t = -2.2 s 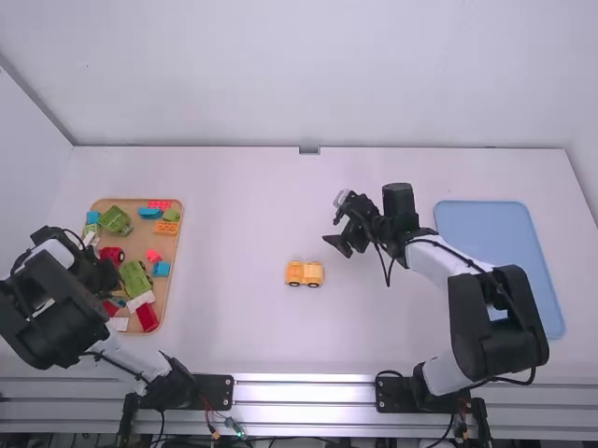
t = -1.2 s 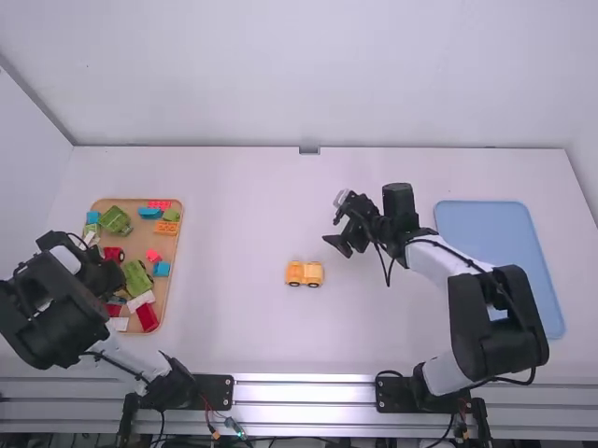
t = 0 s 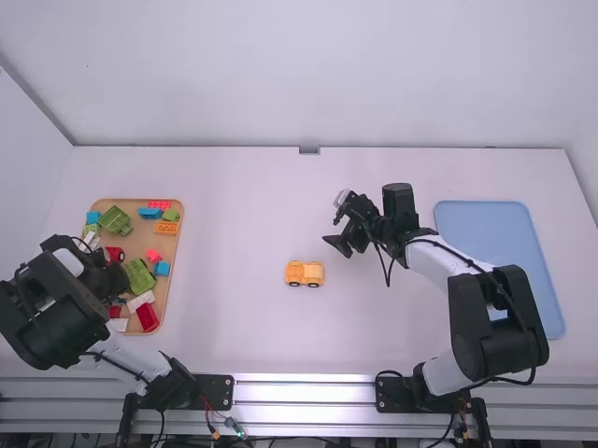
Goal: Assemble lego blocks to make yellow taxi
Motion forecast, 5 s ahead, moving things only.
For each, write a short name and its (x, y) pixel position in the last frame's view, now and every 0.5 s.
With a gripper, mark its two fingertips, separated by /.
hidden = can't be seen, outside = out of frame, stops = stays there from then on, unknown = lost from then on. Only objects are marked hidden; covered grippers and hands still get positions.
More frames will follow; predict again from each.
robot's left gripper: (120, 295)/(130, 289) (122, 293)/(128, 290) (116, 254)/(122, 251) (239, 201)/(244, 206) (289, 203)/(292, 210) (297, 207)/(299, 214) (299, 206)/(301, 213) (300, 206)/(302, 213) (301, 206)/(303, 213) (300, 195)/(309, 220) (287, 204)/(301, 242)
robot's right gripper: (324, 237)/(341, 207) (324, 237)/(341, 207) (314, 220)/(335, 194) (303, 203)/(321, 182) (308, 215)/(316, 200) (300, 218)/(305, 206) (300, 215)/(305, 205) (297, 214)/(303, 207) (300, 212)/(304, 208) (300, 213)/(303, 209) (306, 220)/(310, 215)

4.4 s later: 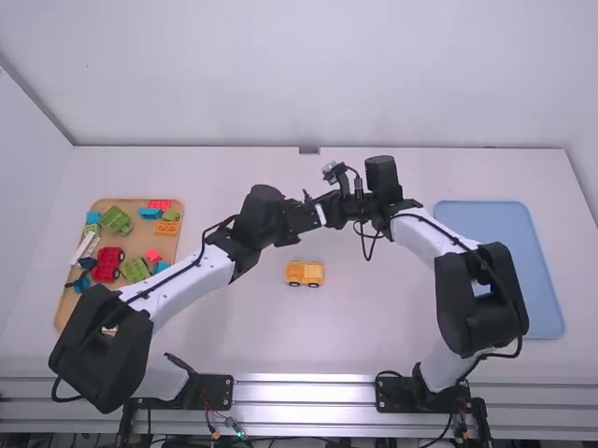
small yellow block: hidden hidden (306, 223) (297, 228) (293, 229) (293, 229) (288, 232) (273, 240) (265, 255) (259, 271) (256, 271)
robot's left gripper: (301, 204)/(305, 214) (294, 202)/(308, 240) (271, 195)/(285, 231) (284, 215)/(288, 244) (292, 225)/(294, 244) (292, 228)/(293, 237) (291, 230)/(293, 238) (268, 240)/(270, 248) (255, 263)/(261, 267) (255, 271)/(262, 268) (249, 267)/(255, 260)
robot's right gripper: (300, 212)/(304, 208) (302, 218)/(306, 214) (307, 225)/(309, 218) (298, 233)/(297, 223) (295, 232)/(294, 222) (294, 232)/(294, 222) (295, 241)/(293, 213) (319, 220)/(330, 190) (333, 213)/(349, 187) stops

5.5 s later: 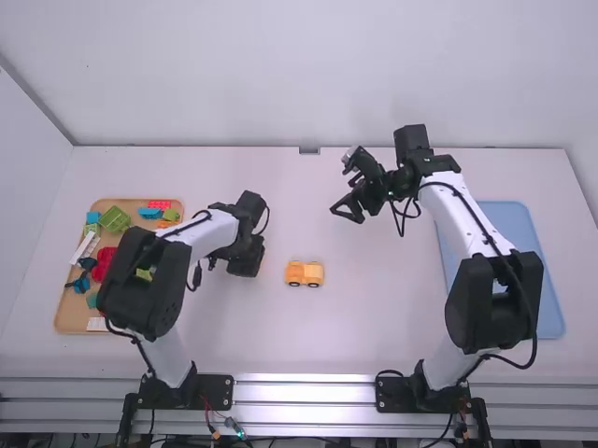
small yellow block: (257, 260) (263, 267) stops
robot's left gripper: (253, 274)/(255, 266) (264, 278)/(267, 256) (261, 287)/(272, 253) (244, 232)/(281, 223) (253, 208)/(279, 230) (256, 217)/(255, 251) (257, 232)/(259, 267) (259, 254)/(257, 285) (267, 258)/(264, 284) (265, 262)/(262, 285) (263, 264)/(260, 282)
robot's right gripper: (332, 210)/(349, 185) (332, 211)/(349, 186) (332, 211)/(349, 186) (332, 210)/(349, 185) (332, 209)/(349, 184) (327, 214)/(341, 185) (317, 232)/(329, 202) (310, 237)/(324, 206) (305, 238)/(318, 207) stops

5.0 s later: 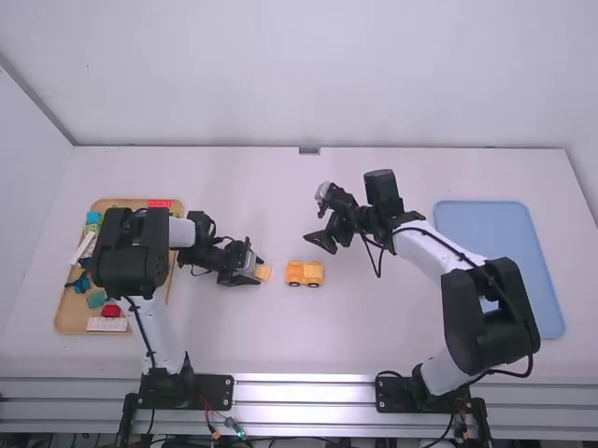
small yellow block: (263, 272) (263, 272) (264, 265) (269, 263) (293, 266) (297, 269) stops
robot's left gripper: (263, 264)/(260, 282) (264, 267)/(262, 279) (266, 262)/(264, 269) (272, 260)/(270, 269) (298, 262)/(297, 270) (296, 265)/(296, 273) stops
robot's right gripper: (305, 237)/(318, 205) (305, 237)/(318, 205) (311, 243)/(323, 211) (316, 272)/(324, 237) (315, 280)/(320, 244) (311, 289)/(313, 254) (304, 290)/(305, 258) (305, 287)/(307, 261) (305, 285)/(306, 267) stops

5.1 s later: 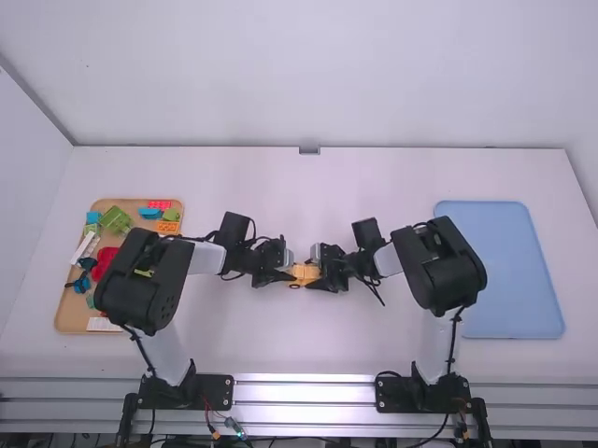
robot's left gripper: (296, 268)/(296, 277) (297, 262)/(296, 281) (297, 264)/(297, 264) (301, 268)/(301, 268) (303, 272)/(303, 272) (299, 271)/(299, 271) (253, 197)/(268, 232) (212, 200)/(243, 210) (150, 215)/(186, 200) (155, 214)/(185, 193) (151, 234)/(174, 213)
robot's right gripper: (306, 284)/(306, 266) (306, 285)/(306, 266) (306, 284)/(306, 266) (306, 284)/(306, 265) (308, 283)/(308, 264) (308, 283)/(308, 264) (309, 281)/(309, 263) (318, 285)/(322, 252) (337, 261)/(348, 226) stops

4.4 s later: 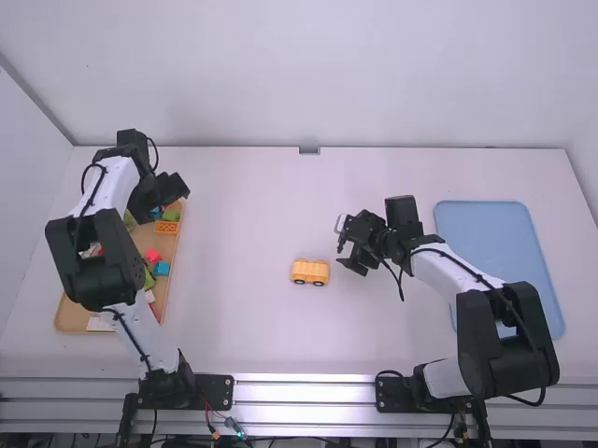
robot's left gripper: (154, 217)/(185, 197) (150, 233)/(175, 210) (155, 237)/(175, 217) (156, 240)/(175, 220) (155, 234)/(176, 210) (158, 235)/(176, 214) (159, 241)/(176, 222) (156, 243)/(171, 227) (160, 242)/(171, 231) (162, 238)/(169, 232) (156, 215)/(164, 209)
robot's right gripper: (338, 259)/(348, 224) (338, 258)/(348, 223) (338, 258)/(348, 223) (338, 258)/(348, 223) (338, 259)/(348, 223) (338, 259)/(348, 224) (338, 260)/(348, 224) (338, 260)/(348, 224) (338, 260)/(348, 224) (338, 259)/(348, 224) (331, 239)/(348, 206)

